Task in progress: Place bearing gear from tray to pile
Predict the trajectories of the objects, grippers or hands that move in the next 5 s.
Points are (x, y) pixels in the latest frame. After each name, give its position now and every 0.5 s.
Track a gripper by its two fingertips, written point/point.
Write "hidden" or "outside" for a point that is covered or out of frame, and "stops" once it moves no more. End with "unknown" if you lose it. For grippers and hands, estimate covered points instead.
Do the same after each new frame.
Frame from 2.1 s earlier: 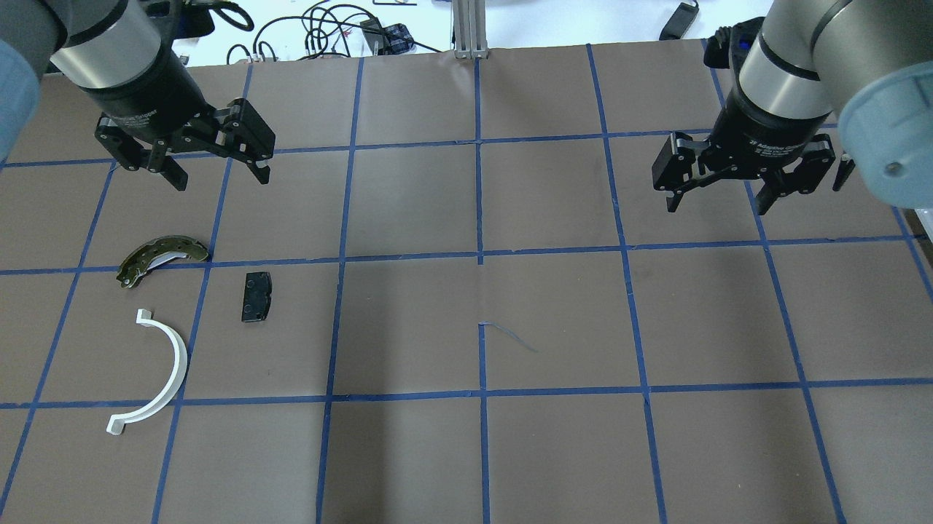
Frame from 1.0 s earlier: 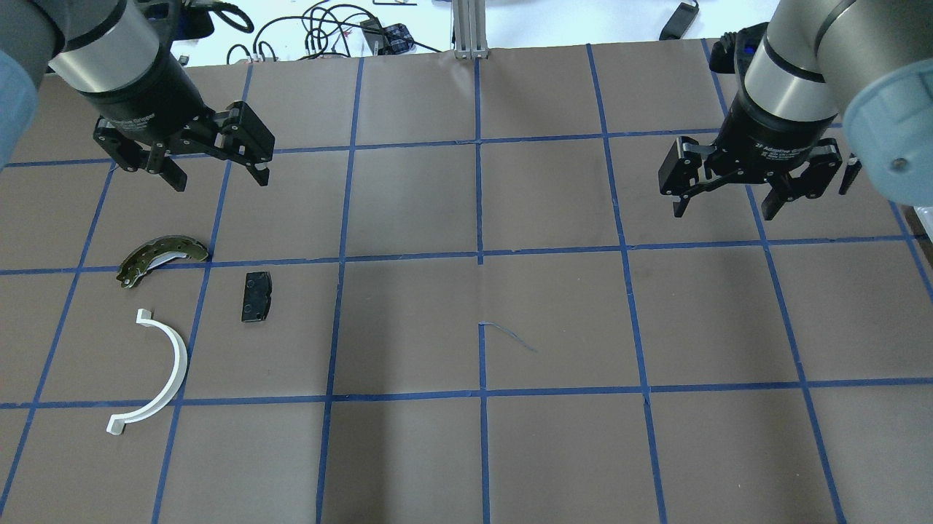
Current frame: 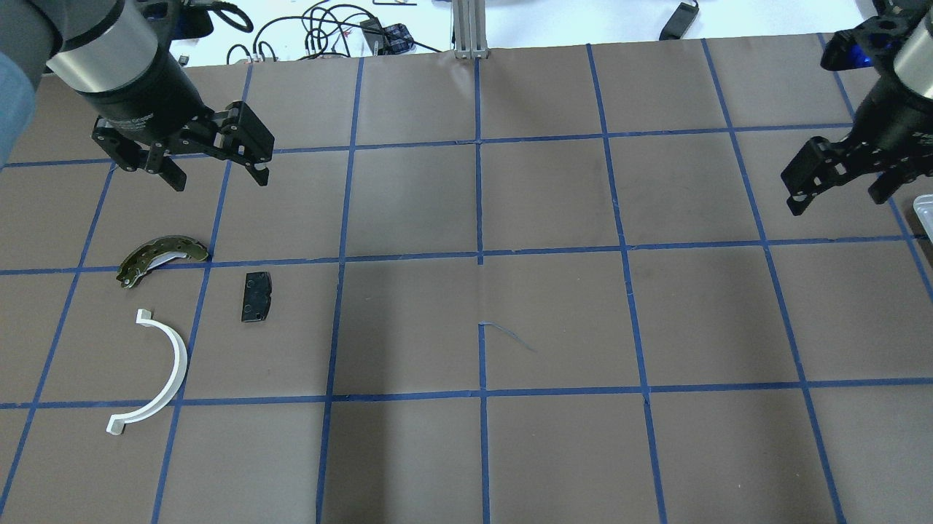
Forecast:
robot's right gripper: (796, 208)/(873, 198) (886, 222)/outside outside outside outside outside outside outside outside outside outside

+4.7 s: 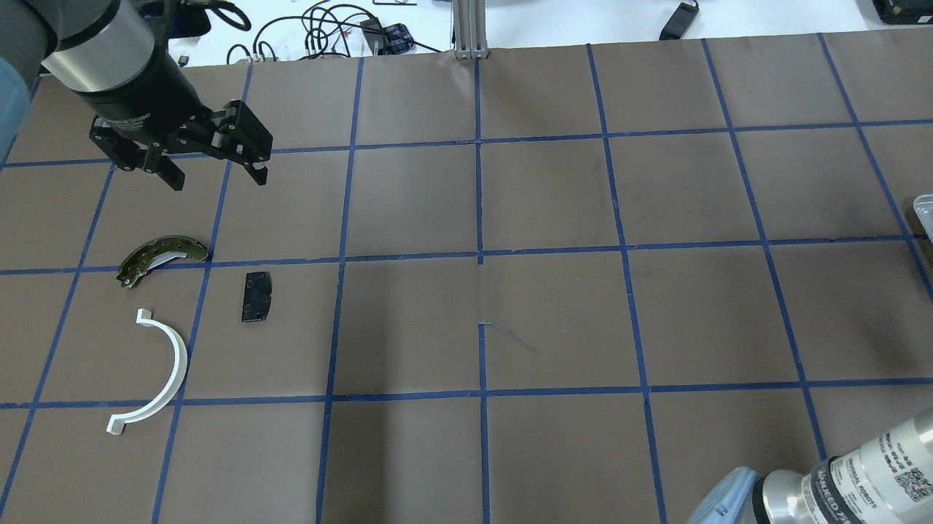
small black bearing gear: hidden hidden hidden (844, 198) (712, 192) (569, 217) (480, 255) (441, 283) (434, 293) stops
robot's left gripper: (186, 184)/(261, 179) (186, 184)/(262, 179) (186, 185)/(262, 179) (186, 184)/(261, 179) (185, 184)/(261, 179) (187, 184)/(262, 182) (188, 186)/(262, 183) (186, 185)/(261, 183) (188, 187)/(262, 184) (256, 225)/(320, 222) (369, 264)/(423, 259)
robot's right gripper: outside outside outside (847, 198)/(856, 191) (714, 188)/(727, 184) (563, 213)/(578, 211) (473, 252)/(487, 251) (435, 282)/(450, 280) (424, 279)/(464, 272) (472, 237)/(525, 225) (584, 207)/(634, 190)

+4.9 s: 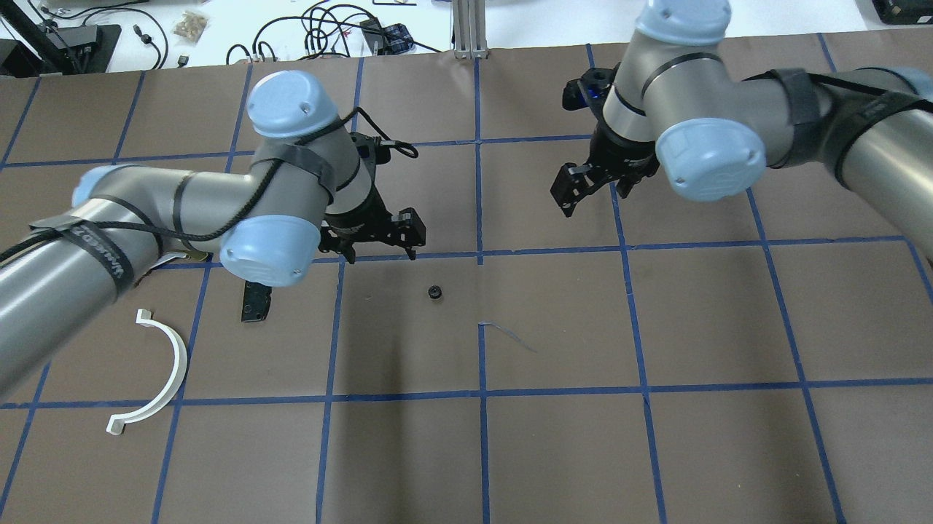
small black bearing gear: (434, 293) (434, 293) (434, 293) (434, 293) (412, 275) (389, 257) (291, 252) (223, 285) (223, 306) stops
robot's left gripper: (354, 258)/(410, 254) (407, 284)/(458, 280) (411, 292)/(462, 289) (421, 295)/(455, 293) (430, 287)/(446, 286) (390, 259)/(407, 258) (288, 255)/(305, 255) (217, 290)/(233, 291) (218, 307)/(234, 309) (203, 303)/(243, 307) (186, 274)/(235, 278)
robot's right gripper: (564, 211)/(616, 195) (693, 197)/(739, 177) (831, 211)/(868, 182) outside outside outside outside outside outside outside outside

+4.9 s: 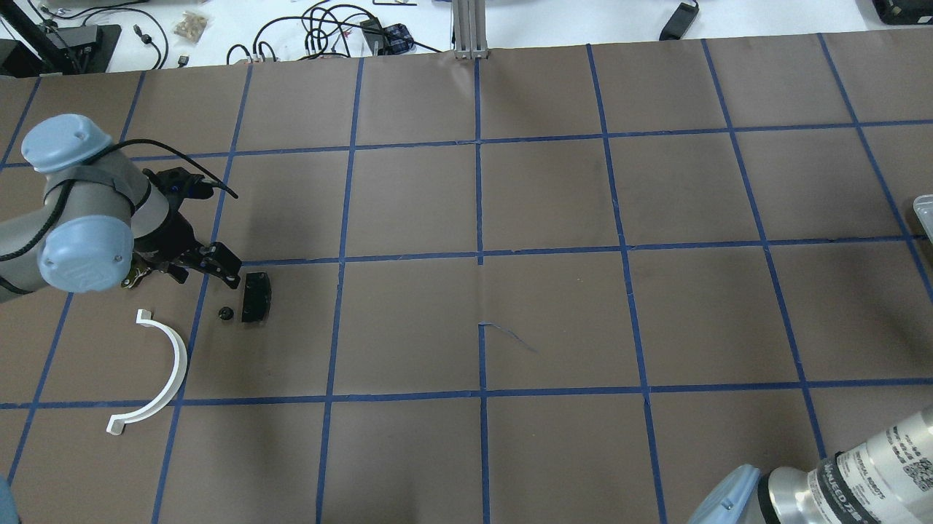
small black bearing gear: hidden hidden hidden hidden (790, 199) (684, 221) (593, 247) (515, 271) (476, 284) (460, 292) (446, 298)
robot's left gripper: (189, 280)/(237, 284) (188, 214)/(247, 211) (233, 174)/(304, 169) (217, 167)/(292, 161) (214, 162)/(289, 157) (211, 161)/(287, 156) (211, 161)/(286, 155) (211, 161)/(287, 155) (211, 162)/(287, 156) (214, 162)/(289, 156) (223, 165)/(296, 159)
robot's right gripper: outside outside outside (920, 207)/(928, 200) (790, 198)/(801, 193) (681, 220)/(694, 217) (583, 249)/(598, 247) (504, 270)/(518, 270) (457, 291)/(471, 290) (441, 296)/(465, 295) (444, 254)/(498, 253)

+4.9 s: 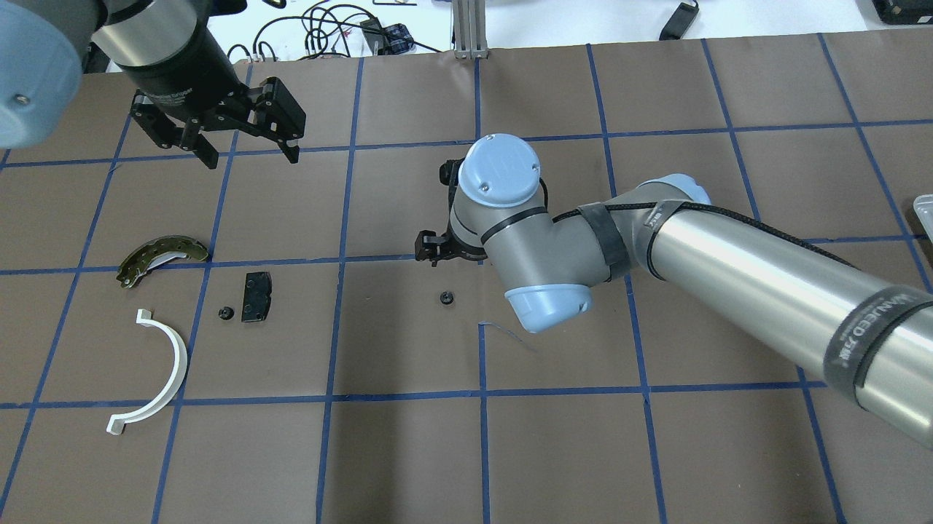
small black bearing gear: (446, 298) (446, 298) (446, 298) (446, 298) (446, 298) (435, 293) (385, 280) (285, 279) (228, 285) stops
robot's left gripper: (220, 163)/(294, 157) (275, 189)/(341, 181) (369, 245)/(424, 239) (411, 300)/(462, 296) (419, 301)/(466, 298) (433, 298)/(450, 297) (387, 281)/(404, 280) (270, 279)/(286, 279) (224, 290)/(240, 289) stops
robot's right gripper: (437, 262)/(489, 261) (516, 220)/(573, 219) (590, 207)/(652, 206) (629, 220)/(699, 219) (658, 231)/(734, 228) (664, 233)/(740, 231) (666, 231)/(743, 229) (676, 228)/(755, 225) (666, 227)/(743, 227) stops

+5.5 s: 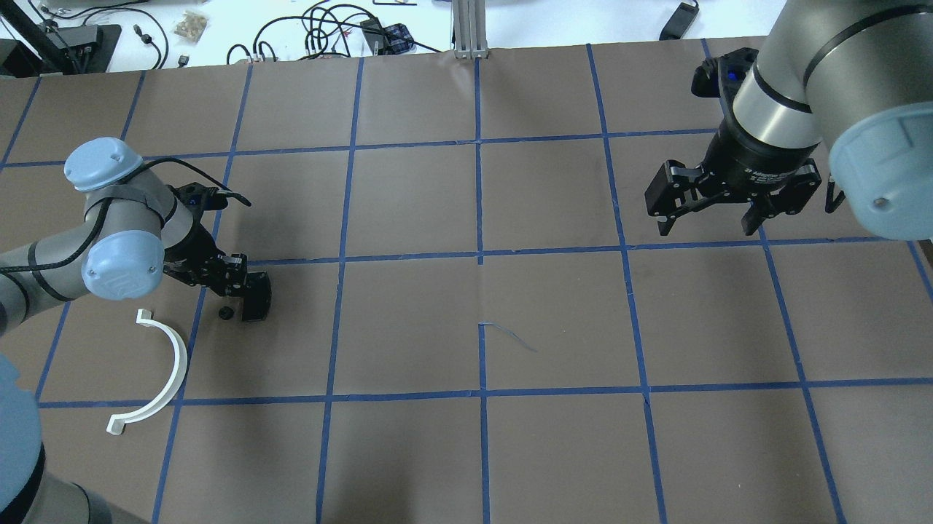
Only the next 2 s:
robot's left gripper: (227, 293)/(242, 293) (195, 276)/(242, 276) (176, 242)/(229, 243) (175, 200)/(240, 201) (217, 187)/(289, 190)

